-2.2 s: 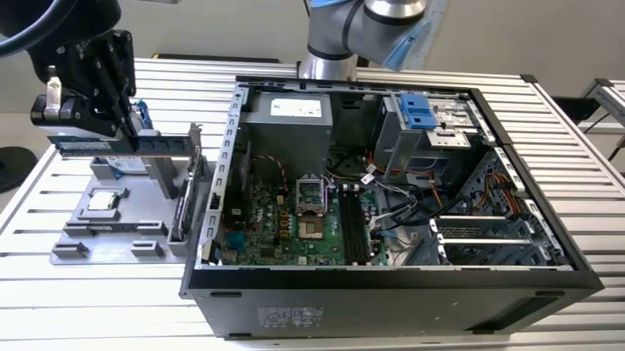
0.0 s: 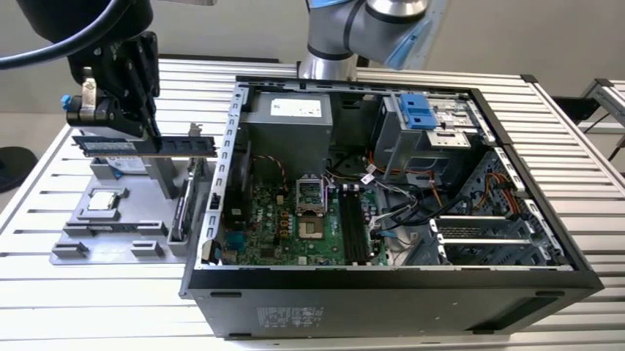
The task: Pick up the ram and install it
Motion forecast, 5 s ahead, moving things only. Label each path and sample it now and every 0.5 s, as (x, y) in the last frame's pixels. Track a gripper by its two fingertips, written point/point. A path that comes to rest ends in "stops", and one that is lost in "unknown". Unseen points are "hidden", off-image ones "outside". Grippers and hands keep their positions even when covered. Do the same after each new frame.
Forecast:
blue RAM stick: (146, 146) (150, 146) (155, 146) (161, 146) (165, 146) (170, 146) (175, 146) (180, 147) (185, 147) (189, 147) (195, 147)
gripper: (150, 148)/(150, 148) (155, 148)/(155, 148) (161, 148)/(161, 148) (166, 149)/(166, 149) (171, 149)/(171, 149) (176, 149)/(176, 149) (181, 149)/(181, 149) (186, 149)/(186, 149) (191, 149)/(191, 149) (196, 149)/(196, 149) (201, 149)/(201, 149)

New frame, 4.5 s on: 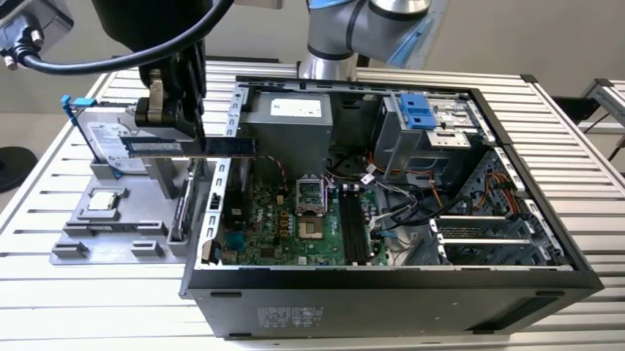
blue RAM stick: (189, 147) (195, 147) (201, 147) (206, 147) (211, 147) (216, 147) (222, 147) (227, 147) (233, 147) (239, 147) (244, 147)
gripper: (196, 149)/(196, 149) (201, 149)/(201, 149) (206, 149)/(206, 149) (210, 149)/(210, 149) (215, 149)/(215, 149) (220, 149)/(220, 149) (225, 149)/(225, 149) (231, 149)/(231, 149) (237, 150)/(237, 150) (243, 150)/(243, 150) (249, 150)/(249, 150)

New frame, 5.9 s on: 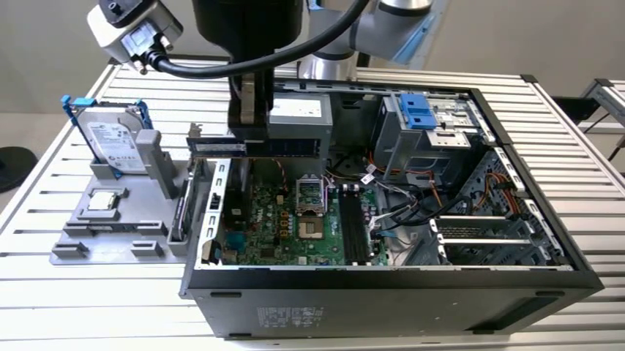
blue RAM stick: (254, 147) (258, 147) (263, 147) (269, 147) (274, 147) (280, 148) (285, 148) (291, 148) (297, 148) (303, 148) (308, 148)
gripper: (258, 150)/(258, 150) (263, 150)/(263, 150) (268, 150)/(268, 150) (274, 150)/(274, 150) (279, 150)/(279, 150) (285, 150)/(285, 150) (290, 150)/(290, 150) (296, 150)/(296, 150) (302, 150)/(302, 150) (307, 150)/(307, 150) (313, 150)/(313, 150)

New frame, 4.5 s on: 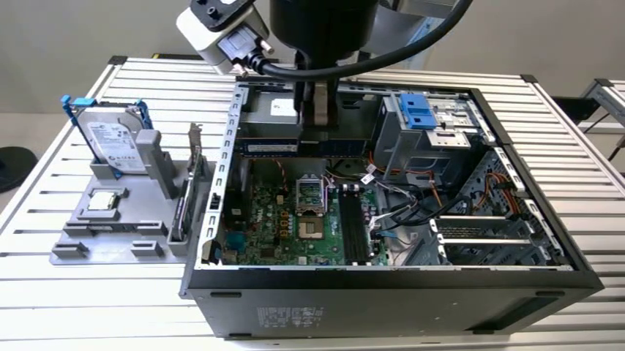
blue RAM stick: (303, 148) (308, 148) (313, 148) (319, 148) (324, 148) (330, 148) (336, 148) (341, 148) (347, 149) (353, 149) (359, 149)
gripper: (307, 150)/(307, 150) (313, 150)/(313, 150) (318, 151)/(318, 151) (323, 151)/(323, 151) (328, 151)/(328, 151) (333, 151)/(333, 151) (339, 151)/(339, 151) (345, 151)/(345, 151) (351, 151)/(351, 151) (356, 151)/(356, 151) (363, 151)/(363, 151)

